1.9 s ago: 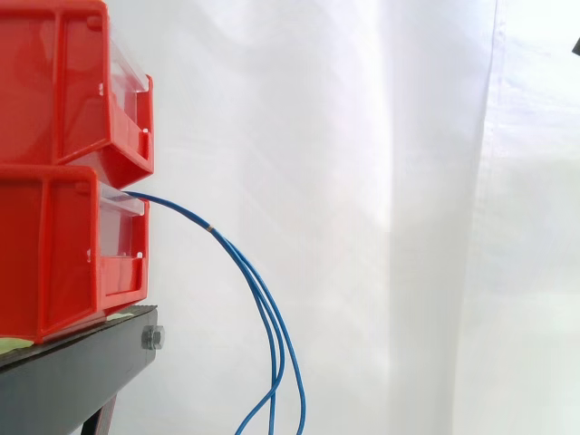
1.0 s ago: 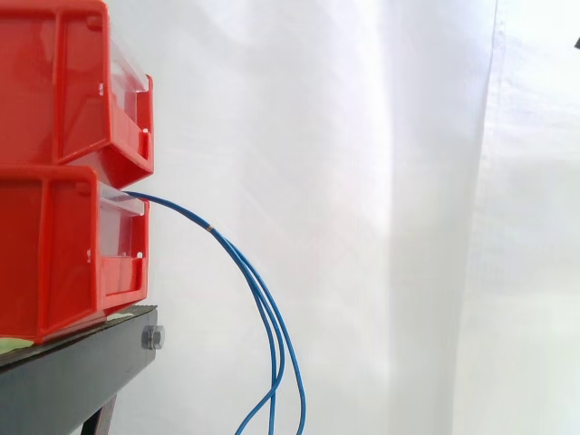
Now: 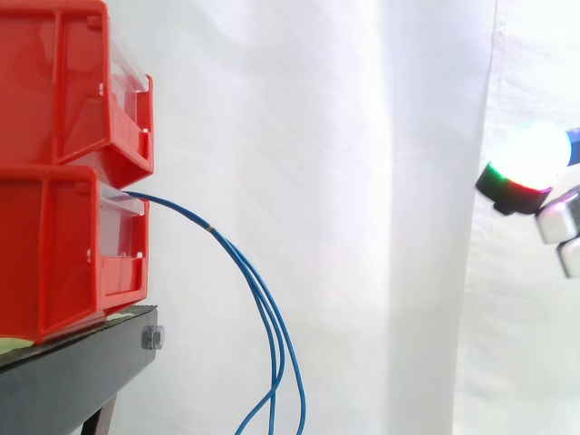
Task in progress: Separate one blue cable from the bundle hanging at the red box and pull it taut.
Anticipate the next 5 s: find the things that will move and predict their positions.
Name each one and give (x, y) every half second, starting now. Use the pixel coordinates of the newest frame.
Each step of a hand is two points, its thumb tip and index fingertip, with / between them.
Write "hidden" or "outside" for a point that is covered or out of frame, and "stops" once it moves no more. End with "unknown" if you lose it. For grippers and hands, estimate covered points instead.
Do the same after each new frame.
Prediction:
five-fingered robot hand: (578, 36)/(499, 159) (553, 122)/(416, 235) (454, 177)/(328, 272) (423, 192)/(301, 279) (370, 247)/(248, 337) (373, 250)/(250, 340) (372, 245)/(249, 336) (377, 241)/(252, 336) (381, 236)/(254, 333) (346, 283)/(214, 378) (343, 253)/(204, 353)

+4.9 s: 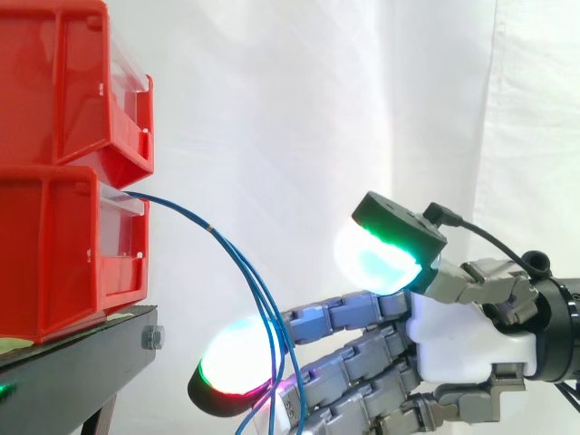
blue cable: (249, 279) (251, 277) (247, 279) (252, 277) (264, 274) (281, 266) (299, 252) (310, 244) (315, 239) (322, 236) (331, 235)
blue cable: (259, 279) (261, 278) (257, 280) (261, 279) (270, 275) (286, 267) (304, 254) (314, 246) (320, 241) (326, 238) (334, 235)
blue cable with yellow tag: (256, 286) (258, 285) (257, 287) (261, 285) (269, 280) (283, 269) (299, 254) (309, 244) (314, 239) (321, 235) (328, 232)
five-fingered robot hand: (344, 263)/(206, 362) (337, 214)/(195, 314) (324, 218)/(182, 313) (317, 222)/(189, 308) (316, 227)/(209, 302) (316, 228)/(227, 287) (320, 223)/(243, 266) (324, 222)/(256, 253) (322, 225)/(267, 248) (334, 235)/(282, 245) (337, 216)/(298, 243)

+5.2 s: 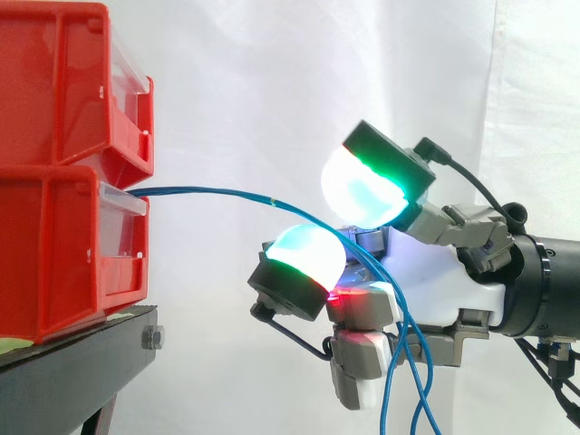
blue cable: (334, 234) (336, 233) (338, 232) (340, 231) (341, 237) (336, 236) (340, 240) (343, 244) stops
blue cable: (337, 234) (339, 234) (342, 233) (343, 232) (344, 239) (339, 237) (344, 242) (349, 246) (346, 246) (343, 247) (348, 245)
blue cable with yellow tag: (331, 231) (334, 231) (335, 229) (337, 229) (338, 237) (333, 234) (338, 238) (342, 243) stops
five-fingered robot hand: (333, 200)/(303, 243) (337, 215)/(310, 245) (352, 236)/(315, 246) (327, 194)/(315, 246) (325, 216)/(316, 248) (344, 232)/(316, 248) (334, 227)/(319, 251) (324, 223)/(323, 255) (343, 239)/(324, 257) (362, 254)/(326, 260) (353, 243)/(330, 257)

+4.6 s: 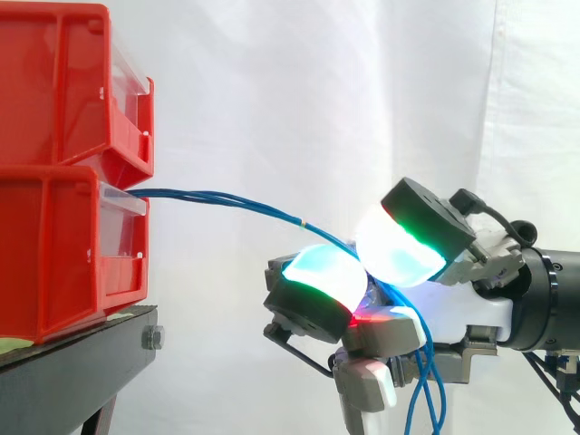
blue cable: (343, 247) (350, 244) (357, 241) (360, 241) (358, 242) (354, 242) (343, 246) (337, 251) (336, 253) (333, 257) (319, 269)
blue cable with yellow tag: (337, 243) (342, 241) (348, 238) (351, 238) (351, 239) (348, 241) (341, 248) (336, 252) (336, 254) (332, 258) (306, 271)
five-fingered robot hand: (365, 257)/(326, 260) (350, 240)/(331, 256) (334, 222)/(335, 253) (336, 215)/(337, 250) (338, 217)/(336, 251) (342, 217)/(335, 255) (354, 233)/(333, 261) (361, 254)/(335, 265) (359, 244)/(335, 268) (356, 235)/(334, 269) (348, 235)/(327, 271)

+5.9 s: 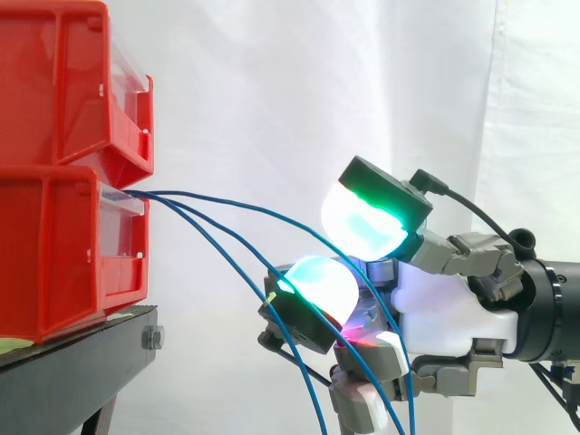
blue cable: (329, 245) (329, 249) (328, 254) (331, 252) (343, 238) (347, 229) (337, 237) (345, 237) (351, 227) (354, 218) (352, 225)
blue cable: (295, 290) (299, 291) (303, 292) (306, 289) (326, 274) (327, 267) (316, 275) (321, 275) (338, 266) (358, 260) (337, 265)
blue cable with yellow tag: (259, 294) (252, 295) (245, 296) (246, 295) (244, 295) (243, 295) (244, 295) (243, 295) stops
five-fingered robot hand: (333, 233)/(315, 274) (334, 242)/(317, 277) (336, 250)/(319, 279) (330, 222)/(322, 278) (333, 220)/(332, 256) (351, 210)/(338, 251) (329, 223)/(324, 256) (332, 221)/(328, 253) (336, 210)/(332, 241) (338, 203)/(336, 233) (342, 212)/(341, 242)

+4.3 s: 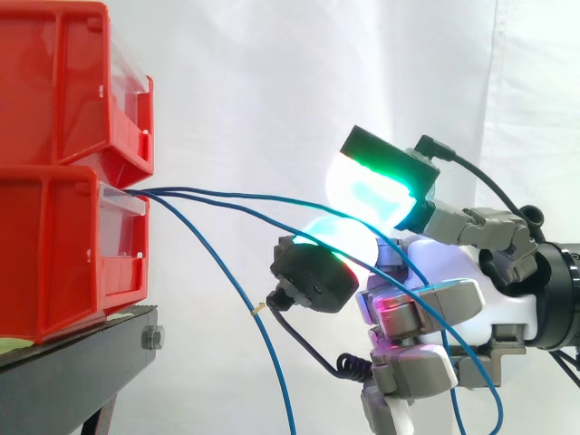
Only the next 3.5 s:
blue cable: (353, 218) (355, 217) (346, 237) (342, 246) (356, 222) (356, 214) stops
blue cable: (356, 261) (362, 258) (299, 274) (246, 287) (235, 291) stops
blue cable with yellow tag: (243, 295) (243, 295) (233, 296) (225, 297) stops
five-fingered robot hand: (337, 204)/(335, 233) (338, 202)/(336, 233) (348, 227)/(349, 255) (359, 241)/(362, 267) (368, 213)/(371, 242) (364, 205)/(367, 234) stops

